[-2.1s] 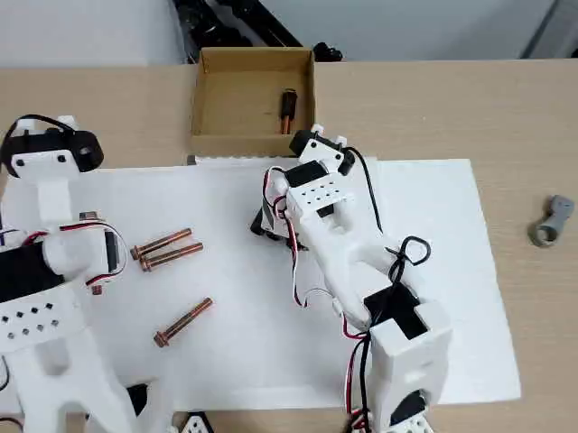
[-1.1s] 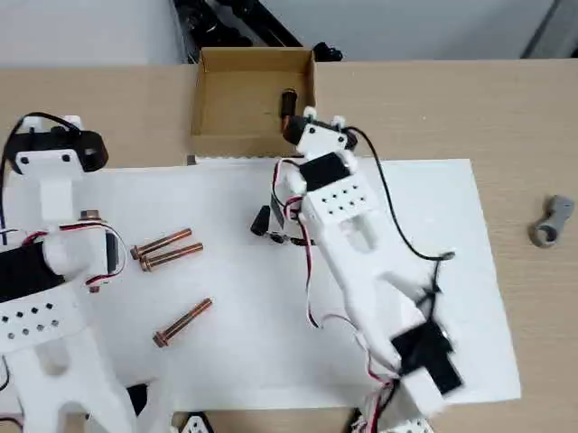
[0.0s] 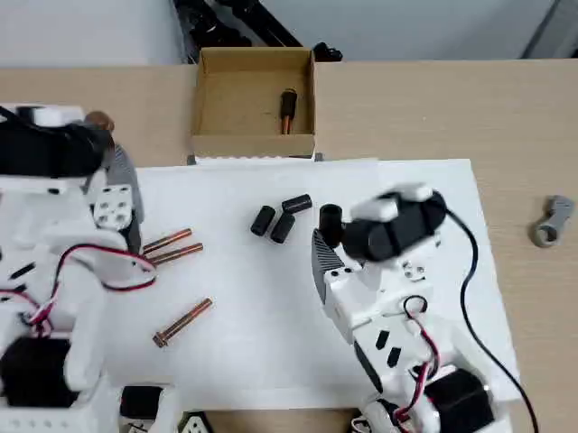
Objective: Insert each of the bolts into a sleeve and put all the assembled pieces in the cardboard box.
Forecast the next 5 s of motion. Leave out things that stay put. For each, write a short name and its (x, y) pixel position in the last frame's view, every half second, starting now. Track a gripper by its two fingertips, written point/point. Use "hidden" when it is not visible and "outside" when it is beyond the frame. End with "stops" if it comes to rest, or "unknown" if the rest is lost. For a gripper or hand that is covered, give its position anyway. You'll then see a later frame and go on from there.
copper bolt: (105, 152) (207, 149) (264, 164) (281, 165) (282, 158) (279, 155) (284, 155) (287, 166) (290, 188) (291, 218) (323, 146)
black sleeve: (331, 225) (309, 220) (300, 221) (297, 222) (297, 223) (297, 223) (297, 223) (297, 223) (297, 223) hidden (324, 145)
left gripper: (98, 148)/(116, 145) (199, 143)/(219, 145) (256, 155)/(277, 160) (273, 155)/(294, 161) (273, 149)/(293, 154) (270, 145)/(290, 150) (275, 148)/(296, 152) (278, 160)/(299, 163) (282, 180)/(302, 185) (272, 187)/(320, 194) (146, 161)/(161, 161)
right gripper: (317, 231)/(344, 223) (297, 227)/(321, 215) (289, 229)/(310, 215) (286, 230)/(307, 215) (286, 230)/(307, 214) (286, 230)/(307, 214) (286, 230)/(307, 214) (286, 230)/(307, 214) (286, 229)/(307, 214) (286, 230)/(307, 215) (310, 148)/(336, 139)

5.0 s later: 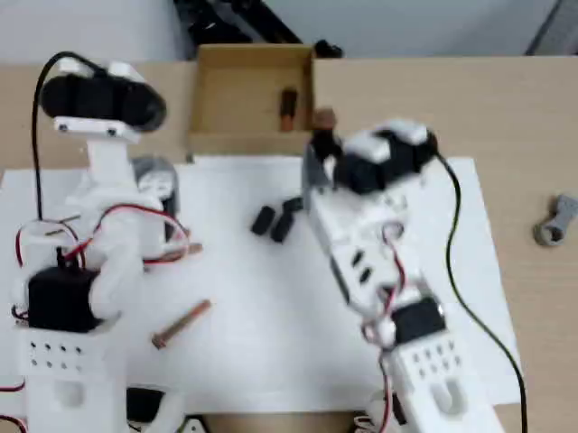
copper bolt: (323, 146) (303, 111) (295, 105) (298, 112) hidden hidden hidden hidden hidden hidden (303, 117)
copper bolt: (161, 244) (161, 244) (161, 244) (161, 244) (161, 244) (161, 244) (162, 244) (160, 238) (158, 232) (155, 195) (180, 206)
black sleeve: (324, 145) (302, 110) (294, 104) (297, 110) hidden hidden hidden hidden hidden hidden (303, 114)
left gripper: (146, 161)/(161, 161) (140, 191)/(152, 191) (138, 204)/(150, 204) (138, 213)/(152, 213) (126, 244)/(144, 237) (130, 250)/(158, 247) (129, 229)/(154, 239) (137, 232)/(152, 245) (143, 233)/(151, 247) (142, 199)/(150, 211) (161, 204)/(163, 216)
right gripper: (310, 148)/(336, 139) (289, 110)/(313, 104) (282, 103)/(305, 98) (280, 106)/(311, 100) (284, 85)/(325, 86) (284, 88)/(325, 88) (284, 91)/(325, 89) (282, 94)/(324, 92) (280, 96)/(322, 94) (280, 96)/(322, 94) (314, 100)/(357, 100)

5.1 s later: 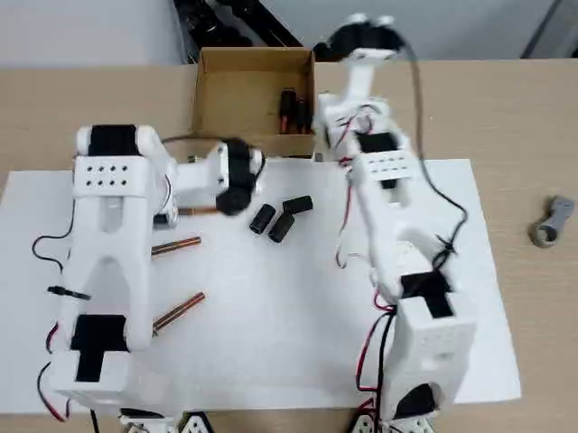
copper bolt: (187, 211) (194, 248) (199, 270) (199, 270) (199, 270) (198, 273) (197, 279) (196, 278) (194, 275) (191, 271) (189, 267)
copper bolt: (170, 247) (170, 247) (170, 247) (170, 247) (170, 247) (170, 247) (170, 247) (169, 245) (169, 240) (168, 234) (168, 228)
copper bolt: (174, 315) (174, 315) (174, 315) (174, 315) (174, 315) (174, 315) (174, 315) (173, 313) (170, 309) (165, 304) (163, 299)
left gripper: (165, 207)/(166, 220) (171, 240)/(172, 256) (175, 240)/(179, 269) (173, 246)/(206, 259) (170, 264)/(212, 253) (173, 270)/(212, 255) (165, 263)/(200, 253) (148, 258)/(181, 248) (144, 257)/(172, 251) (141, 253)/(163, 251) (140, 248)/(162, 245)
right gripper: (322, 101)/(366, 102) (340, 94)/(386, 99) (350, 90)/(397, 97) (350, 90)/(397, 97) (350, 90)/(397, 97) (350, 90)/(397, 97) (350, 90)/(397, 97) (350, 91)/(397, 97) stops

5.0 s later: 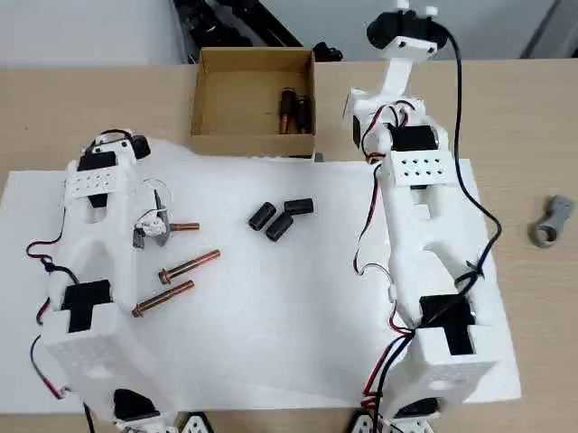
copper bolt: (168, 228) (168, 228) (168, 228) (165, 224) (157, 212) (149, 200) (144, 193) hidden hidden hidden hidden
black sleeve: (262, 216) (262, 216) (262, 216) (261, 216) (259, 216) (258, 217) (256, 217) (256, 217) (256, 217) (249, 214) (248, 216)
left gripper: (140, 248)/(162, 245) (134, 254)/(163, 239) (137, 251)/(165, 228) (138, 241)/(164, 216) (137, 222)/(158, 204) (137, 203)/(151, 192) (133, 190)/(144, 183) (125, 185)/(136, 179) (116, 180)/(128, 175) (115, 179)/(126, 174) (105, 176)/(116, 172)
right gripper: (350, 96)/(396, 101) (347, 97)/(394, 103) (341, 99)/(388, 103) (333, 105)/(379, 108) (321, 119)/(366, 120) (310, 132)/(353, 131) (296, 151)/(338, 148) (279, 180)/(322, 172) (262, 209)/(306, 195) (255, 218)/(298, 203) (254, 224)/(294, 210)

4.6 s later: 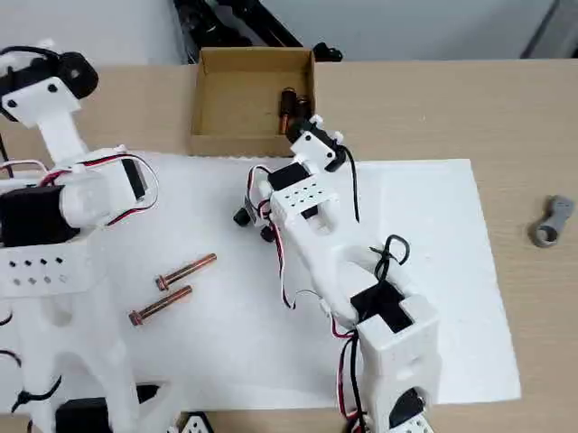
copper bolt: hidden hidden hidden hidden hidden hidden hidden hidden (228, 118) (252, 137) (254, 152)
copper bolt: (161, 305) (156, 307) (153, 307) (150, 308) stops
black sleeve: hidden hidden hidden hidden hidden (303, 176) (298, 185) (293, 196) (287, 203) (283, 209) (283, 218)
black sleeve: (247, 213) (248, 216) (249, 221) (249, 226) stops
black sleeve: (275, 227) (275, 234) (277, 242) (280, 250) (281, 236) (293, 233) hidden hidden hidden hidden hidden
white paper sheet: (238, 272) (236, 275) (234, 280) (232, 284) stops
left gripper: (115, 179)/(126, 174) (102, 176)/(114, 171) (101, 176)/(112, 171) (99, 176)/(111, 171) (99, 176)/(111, 171) (97, 169)/(109, 165) (130, 143)/(147, 139) (171, 113)/(194, 109) (215, 101)/(241, 100) (238, 116)/(264, 121) (240, 133)/(265, 141)
right gripper: (254, 219)/(297, 204) (254, 225)/(294, 211) (252, 230)/(284, 217) (251, 236)/(275, 223) (253, 206)/(276, 195) (278, 187)/(307, 172) (281, 189)/(309, 175) (277, 197)/(303, 183) (272, 202)/(298, 189) (269, 208)/(294, 194) (269, 218)/(294, 204)

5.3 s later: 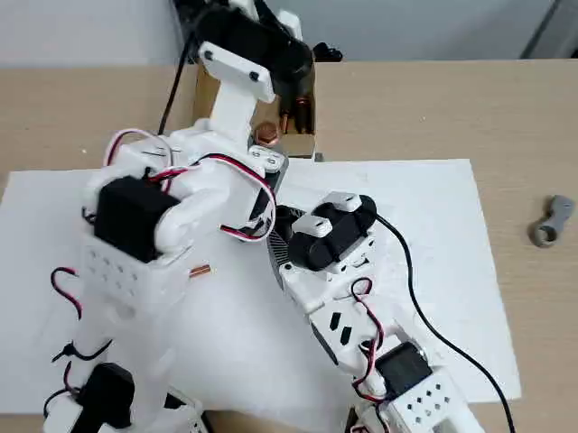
copper bolt: (266, 160) (278, 177) (270, 195) (275, 198) (267, 185) (273, 180) (274, 198) (298, 191) (306, 143) (285, 66) hidden
black sleeve: (284, 221) (284, 222) (284, 222) (284, 223) (284, 222) (286, 217) (285, 226) (300, 193) (307, 144) (285, 68) hidden
left gripper: (256, 146)/(278, 154) (269, 169)/(291, 176) (262, 186)/(283, 192) (265, 191)/(285, 198) (259, 183)/(275, 187) (259, 182)/(275, 185) (261, 192)/(299, 204) (120, 133)/(163, 135) (114, 158)/(158, 156) (60, 171)/(104, 168) (76, 207)/(119, 203)
right gripper: (270, 222)/(295, 208) (271, 223)/(296, 208) (271, 222)/(295, 207) (270, 224)/(294, 209) (269, 221)/(294, 207) (272, 216)/(296, 201) (273, 226)/(300, 209) (287, 187)/(310, 175) (294, 139)/(319, 128) (271, 62)/(295, 53) (262, 83)/(285, 75)

